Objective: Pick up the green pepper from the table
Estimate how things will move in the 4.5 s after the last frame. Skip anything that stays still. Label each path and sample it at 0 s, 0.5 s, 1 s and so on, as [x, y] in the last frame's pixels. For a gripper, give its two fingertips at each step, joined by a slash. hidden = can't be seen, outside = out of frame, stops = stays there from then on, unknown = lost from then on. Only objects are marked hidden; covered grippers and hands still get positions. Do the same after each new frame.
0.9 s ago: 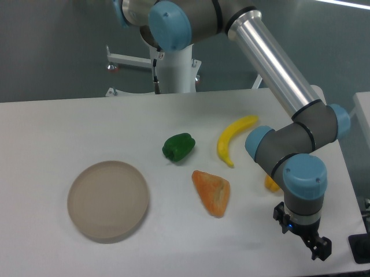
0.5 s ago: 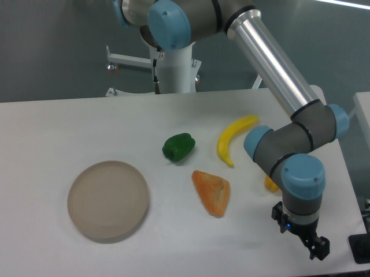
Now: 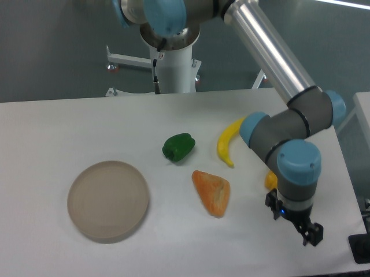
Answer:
green pepper: [179, 147] [179, 147] [179, 147] [179, 147] [179, 147] [178, 147] [178, 148] [189, 153] [217, 165] [233, 175]
gripper: [307, 244]/[279, 220] [280, 192]/[253, 172] [234, 164]/[210, 145] [208, 146]/[186, 127] [198, 149]/[177, 131] [192, 149]/[172, 130] [186, 147]/[178, 140] [195, 152]/[188, 145] [227, 163]/[219, 156] [246, 177]/[237, 169]

